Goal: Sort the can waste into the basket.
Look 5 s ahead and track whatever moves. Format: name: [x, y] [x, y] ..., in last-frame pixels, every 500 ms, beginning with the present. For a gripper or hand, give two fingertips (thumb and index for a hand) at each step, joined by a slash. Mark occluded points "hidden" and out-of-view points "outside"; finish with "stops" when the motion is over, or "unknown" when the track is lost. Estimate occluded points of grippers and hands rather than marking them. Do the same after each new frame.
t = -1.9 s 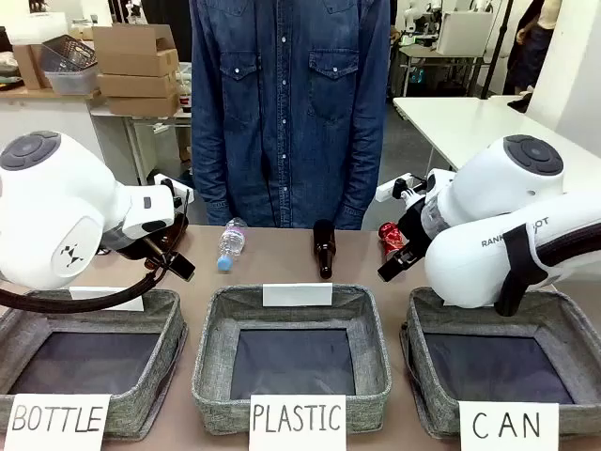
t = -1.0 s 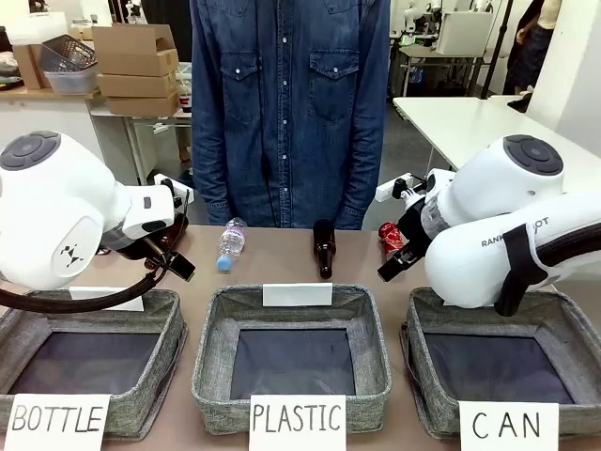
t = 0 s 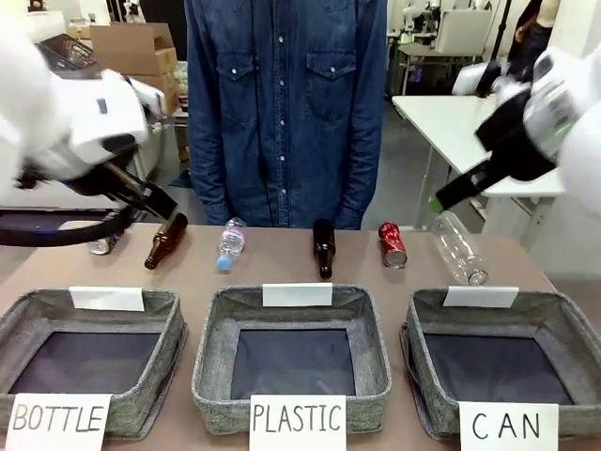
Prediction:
brown glass bottle: [324, 247] [324, 247] [324, 247] [311, 197] [290, 114] hidden hidden hidden [113, 39] [85, 291] [70, 355]
hand on the left: outside outside outside outside outside outside [252, 137]/[252, 151] [232, 23]/[224, 25] [142, 15]/[101, 17] [103, 275]/[57, 292] [153, 235]/[132, 247]
hand on the right: outside outside outside outside outside [289, 12]/[267, 26] [298, 4]/[287, 6] [309, 22]/[293, 34] [344, 188]/[346, 197] [344, 227]/[350, 235] [337, 228]/[343, 237]
robot's left gripper: [169, 219]/[123, 197] [178, 214]/[151, 194] [26, 155]/[52, 169] [12, 147]/[10, 172] [12, 147]/[17, 175] [9, 168]/outside outside [1, 165]/outside outside outside outside
robot's right gripper: [472, 187]/[434, 205] [459, 202]/[432, 205] [548, 164]/[566, 112] [546, 168]/[555, 115] [564, 165]/[579, 108] stops

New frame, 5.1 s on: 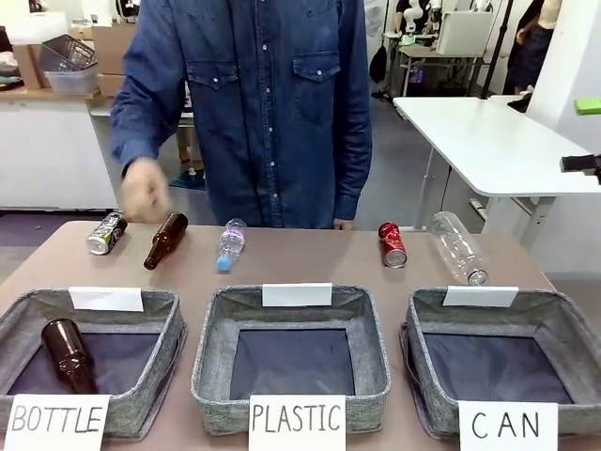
small plastic bottle with blue cap: [231, 244] [231, 244] [231, 244] [231, 244] [231, 244] hidden hidden [270, 147] [276, 363] stops
black Pepsi can: [107, 233] [107, 233] [107, 233] [107, 233] [107, 233] [107, 233] [107, 233] [107, 233] [106, 233] [104, 233] [66, 208]
hand on the left: [166, 209]/[152, 219] outside outside [224, 226]/[215, 238] [250, 235]/[223, 245] [251, 88]/[234, 92] [252, 0]/[240, 0] [279, 139]/[263, 150] [279, 291]/[271, 315] [255, 196]/[249, 208] [230, 226]/[221, 238]
hand on the right: [335, 228]/[342, 238] [318, 230]/[326, 241] [320, 229]/[328, 241] [327, 230]/[333, 242] [335, 231]/[342, 243] [336, 231]/[342, 243] [335, 231]/[342, 243] [340, 229]/[347, 239] [343, 228]/[350, 236] [339, 231]/[345, 242] [325, 231]/[332, 243]
robot's left gripper: outside outside [23, 183]/outside [27, 183]/outside [104, 195]/[78, 197] [91, 187]/[64, 197] [126, 210]/[99, 219] [126, 222]/[96, 226] [122, 233]/[103, 233] [121, 233]/[104, 232] [102, 217]/[85, 218]

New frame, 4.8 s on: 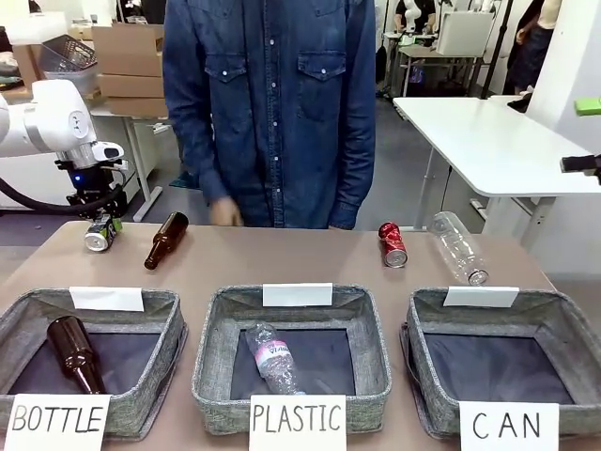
black Pepsi can: [102, 231] [11, 173] [25, 219] [144, 208] [262, 197] [350, 213] [420, 246] [489, 279] [502, 306] [488, 330] [507, 350]
hand on the left: [241, 225]/[231, 236] [214, 228]/[207, 241] [215, 228]/[208, 241] [223, 229]/[215, 241] [231, 230]/[222, 242] stops
hand on the right: [330, 232]/[336, 244] [319, 230]/[327, 241] [323, 230]/[331, 242] [369, 237]/[388, 242] [415, 243]/[446, 242] [406, 197]/[433, 193] [361, 115]/[374, 113] [317, 33]/[315, 32] [300, 0]/[292, 0] stops
robot's left gripper: [118, 229]/[101, 229] [40, 176]/[24, 177] [55, 213]/[50, 204] [49, 195]/[43, 186] [253, 181]/[257, 162] [371, 225]/[390, 207] [395, 247]/[417, 232] [481, 277]/[505, 257] [518, 327]/[563, 297] [507, 318]/[556, 286] [501, 356]/[551, 324]
robot's right gripper: [562, 165]/[577, 109] [562, 165]/[577, 109] [562, 165]/[577, 109] [562, 165]/[576, 109] outside outside outside stops

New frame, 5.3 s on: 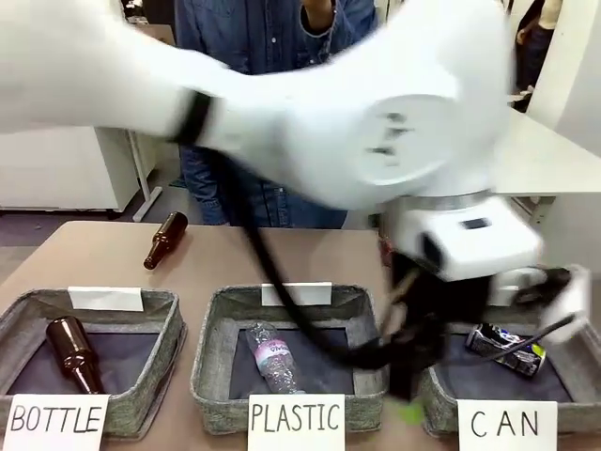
small plastic bottle with blue cap: [275, 362] [275, 362] [275, 362] [275, 362] [274, 362] [268, 362] [262, 362] stops
large clear plastic bottle: hidden hidden hidden hidden [304, 127] [309, 354] stops
brown glass bottle: [167, 239] [167, 239] [167, 239] [167, 239] [167, 239] [167, 239] [167, 239] [167, 239] [167, 239] [174, 237] [183, 235]
hand on the left: outside outside outside outside [226, 229]/[219, 241] [223, 226]/[213, 238] [218, 229]/[208, 241] [209, 229]/[201, 241] outside [210, 217]/[193, 221] [218, 142]/[190, 143]
hand on the right: [305, 0]/[298, 0] [306, 0]/[298, 0] [307, 0]/[299, 0] [295, 19]/[305, 26] [278, 110]/[319, 132] [300, 296]/[331, 323] [307, 193]/[304, 204] [326, 226]/[333, 235] [323, 230]/[329, 242] [332, 231]/[338, 242] [338, 231]/[345, 242]
robot's left gripper: [431, 406]/[461, 356] outside/[339, 403] [352, 441]/[366, 382] [209, 336]/[214, 307] outside outside outside stops
robot's right gripper: outside outside outside outside [540, 192]/[555, 124] [535, 188]/[551, 117] [535, 188]/[551, 117] [517, 194]/[519, 134] [449, 208]/[413, 197] [443, 211]/[407, 198] [422, 232]/[386, 228]

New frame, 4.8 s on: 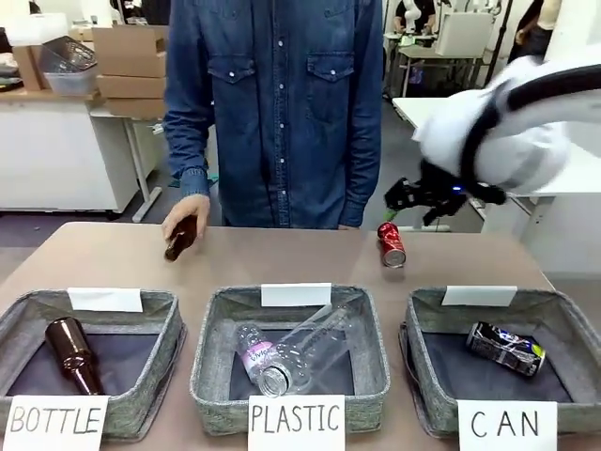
brown glass bottle: [75, 353] [75, 353] [75, 353] [75, 353] [75, 353] [71, 355] [66, 357] [60, 359] [56, 360] stops
brown glass bottle: [183, 235] hidden [199, 4] [137, 261] [126, 342] [121, 349] [113, 351] [106, 354] [100, 355] stops
red soda can: [393, 244] [393, 244] [393, 244] [391, 246] [392, 245] [434, 259] [485, 277] [537, 295] [532, 360] [520, 378] [517, 369]
hand on the left: [200, 237]/[166, 238] [244, 0]/[225, 0] [223, 6]/[185, 0] [157, 262]/[115, 274] [143, 321]/[106, 342] outside outside outside outside outside outside
hand on the right: [339, 231]/[346, 242] [337, 230]/[344, 242] [337, 232]/[344, 243] [339, 229]/[345, 238] [337, 227]/[344, 235] [332, 228]/[339, 236] [325, 229]/[332, 239] [319, 231]/[326, 242] [327, 232]/[334, 243] outside outside
robot's right gripper: [425, 225]/[389, 219] [409, 238]/[374, 236] [402, 252]/[374, 251] [398, 251]/[379, 250] [399, 251]/[382, 250] [412, 222]/[395, 220] [560, 305]/[554, 309] [564, 298]/[556, 312] [561, 296]/[552, 308] [536, 275]/[523, 275] [516, 182]/[549, 124]

